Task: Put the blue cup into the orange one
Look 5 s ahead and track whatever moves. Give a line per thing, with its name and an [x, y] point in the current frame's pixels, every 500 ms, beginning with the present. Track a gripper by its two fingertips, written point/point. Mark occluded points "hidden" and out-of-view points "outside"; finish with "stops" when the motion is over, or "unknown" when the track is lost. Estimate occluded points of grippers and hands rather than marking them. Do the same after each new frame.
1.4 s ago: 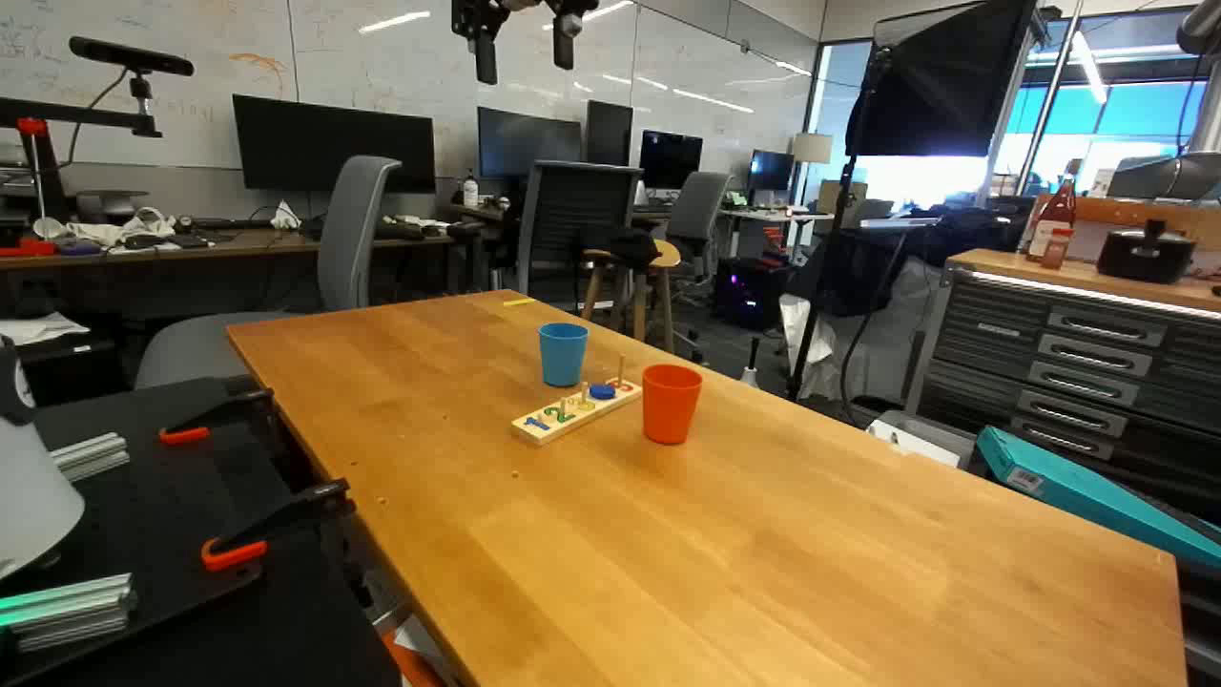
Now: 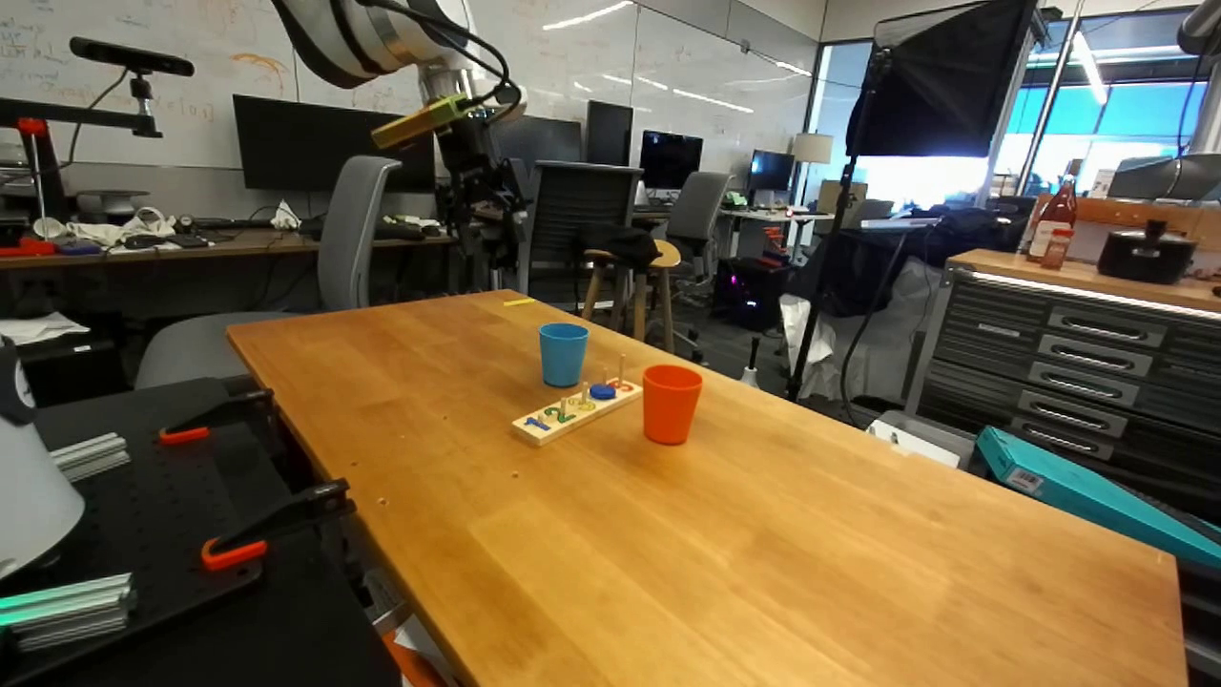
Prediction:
blue plastic cup: [563, 353] [563, 353] [563, 353] [563, 353] [562, 353] [567, 348] [590, 335] [622, 332] [653, 330] [672, 352] [675, 382]
gripper: [520, 243]/[474, 255] [532, 308]/[491, 309] [554, 316]/[514, 319] [565, 327]/[526, 329] [558, 345]/[535, 346] [549, 351]/[547, 351] [583, 323]/[581, 323] [646, 292]/[643, 293] [657, 321]/[654, 321] [652, 341]/[649, 342] [663, 330]/[634, 339]

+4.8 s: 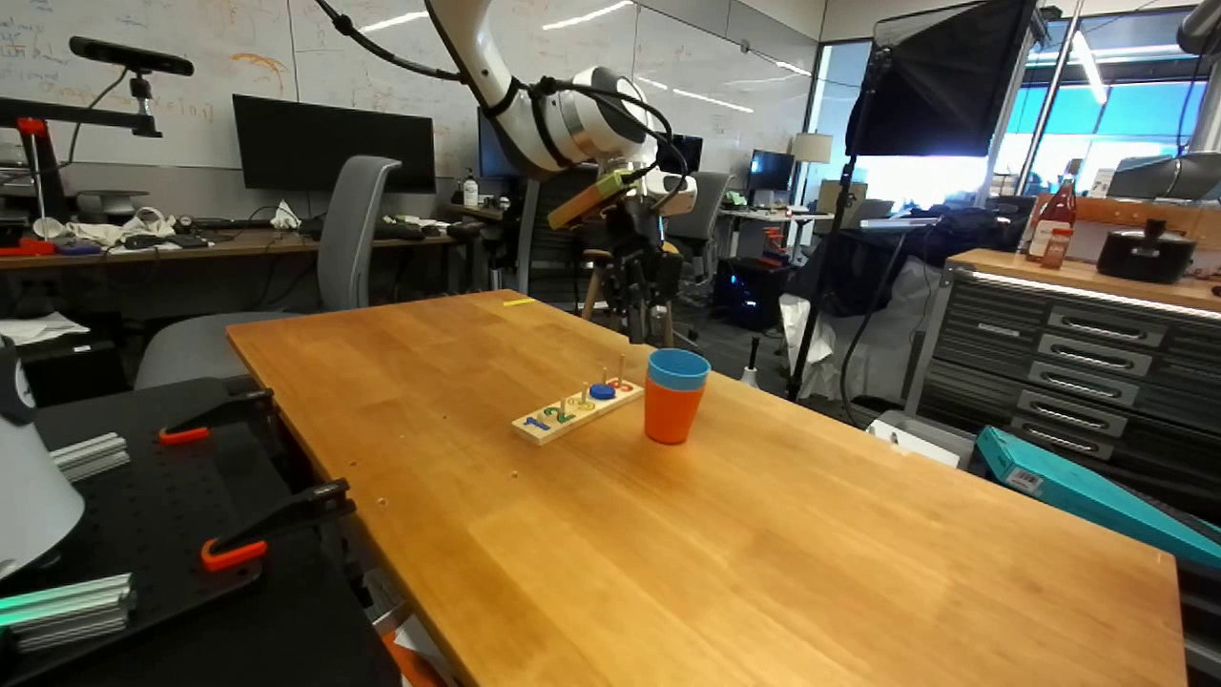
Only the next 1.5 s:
gripper: [658, 338]/[640, 344] [655, 300]/[613, 310] [625, 225]/[580, 224] [641, 179]/[595, 174]

